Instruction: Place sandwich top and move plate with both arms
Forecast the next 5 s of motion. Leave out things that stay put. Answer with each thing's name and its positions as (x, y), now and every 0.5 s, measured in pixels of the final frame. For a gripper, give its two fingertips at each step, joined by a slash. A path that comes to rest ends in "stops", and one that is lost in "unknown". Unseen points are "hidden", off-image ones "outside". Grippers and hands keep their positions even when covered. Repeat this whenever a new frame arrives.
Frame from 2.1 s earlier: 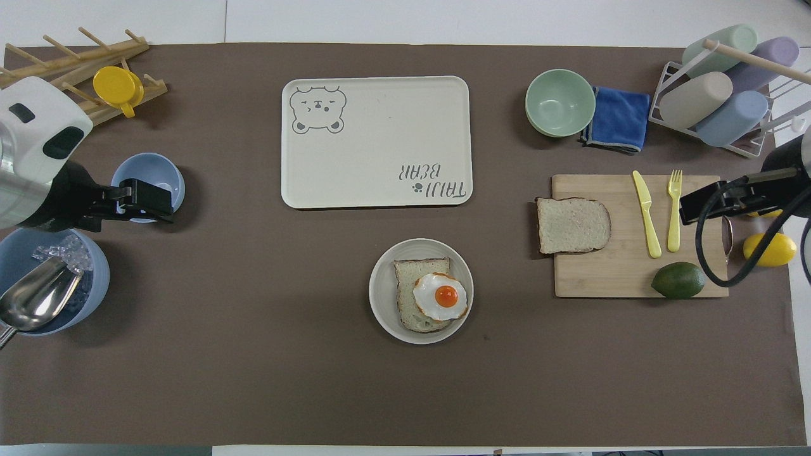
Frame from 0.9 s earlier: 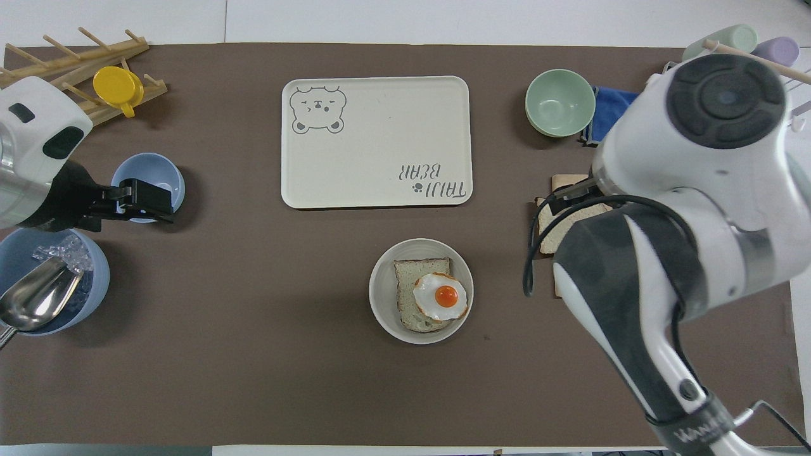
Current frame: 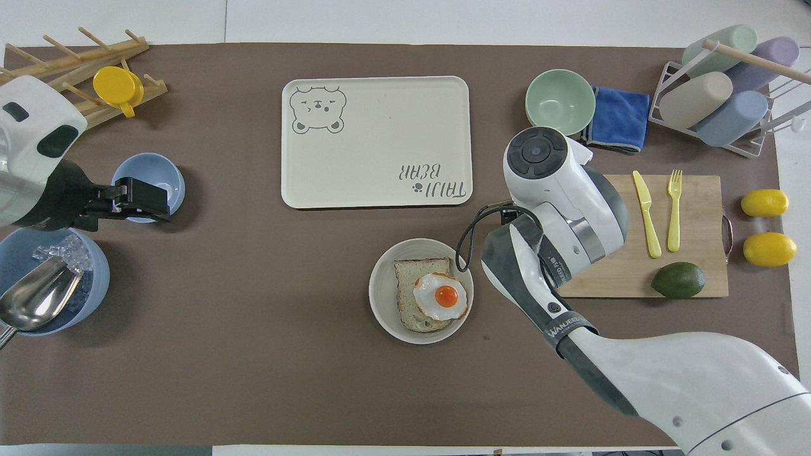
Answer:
plain bread slice: hidden hidden hidden hidden hidden (451, 268) (440, 282) (433, 287) stops
robot's left gripper: (163, 213)/(95, 222) (163, 213)/(95, 222) (162, 212)/(94, 222) (161, 210)/(93, 220) (160, 203)/(92, 213) (161, 202)/(93, 212) (166, 204)/(99, 213) (168, 205)/(101, 215) (184, 211)/(120, 221) (287, 242)/(232, 251) (368, 285)/(321, 292)
robot's right gripper: (565, 211)/(519, 219) (569, 220)/(526, 228) (569, 229)/(532, 236) (557, 234)/(542, 238) (501, 246)/(496, 247) (436, 282)/(433, 283) (413, 299)/(410, 300) (416, 297)/(392, 303) (496, 242)/(440, 248) (651, 225)/(586, 228) (703, 223)/(636, 225)

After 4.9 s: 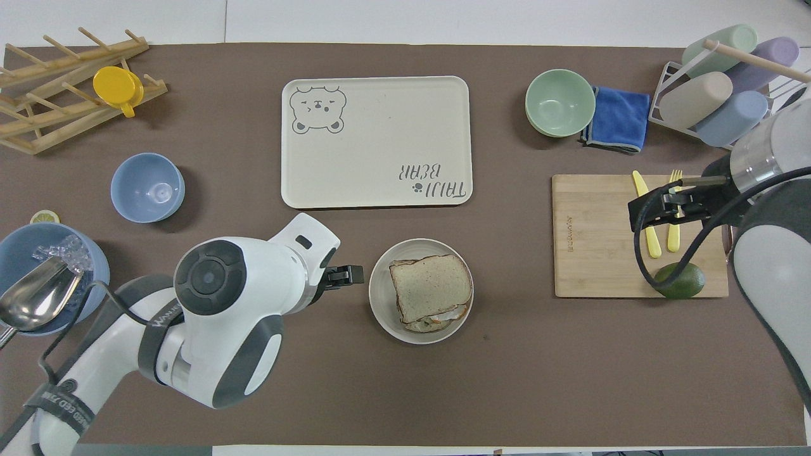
plain bread slice: (430, 288) (430, 288) (430, 288) (430, 288) (433, 286) (428, 263) (413, 213) (392, 154) (389, 129) stops
round white plate: (421, 291) (421, 291) (421, 291) (421, 291) (423, 290) (418, 269) (404, 223) (386, 167) (384, 141) stops
bread slice with egg topping: (424, 295) (424, 295) (424, 295) (424, 295) (427, 294) (422, 274) (407, 230) (390, 173) (388, 147) stops
fried egg: (440, 296) (440, 296) (440, 296) (440, 296) (442, 298) (438, 277) (426, 230) (408, 171) (404, 144) stops
robot's left gripper: (352, 275)/(304, 283) (389, 300)/(345, 303) (386, 300)/(355, 303) (382, 299)/(366, 300) (378, 295)/(376, 295) (373, 281)/(371, 282) (346, 226)/(344, 227) (331, 176)/(329, 177) (339, 152)/(337, 153) (338, 149)/(337, 150) (340, 138)/(309, 152)
robot's right gripper: (701, 222)/(635, 224) (712, 228)/(646, 231) (720, 236)/(653, 240) (728, 234)/(661, 238) (738, 232)/(672, 235) (749, 226)/(682, 228) stops

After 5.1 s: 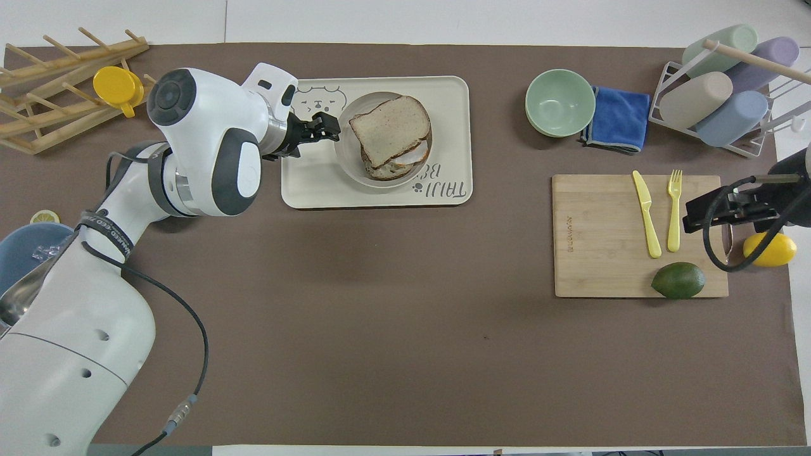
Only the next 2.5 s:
robot's left gripper: (333, 134)/(298, 149) (247, 130)/(199, 146) (191, 153)/(131, 164) (153, 208)/(86, 216) (162, 229)/(95, 234) (150, 219)/(81, 223)

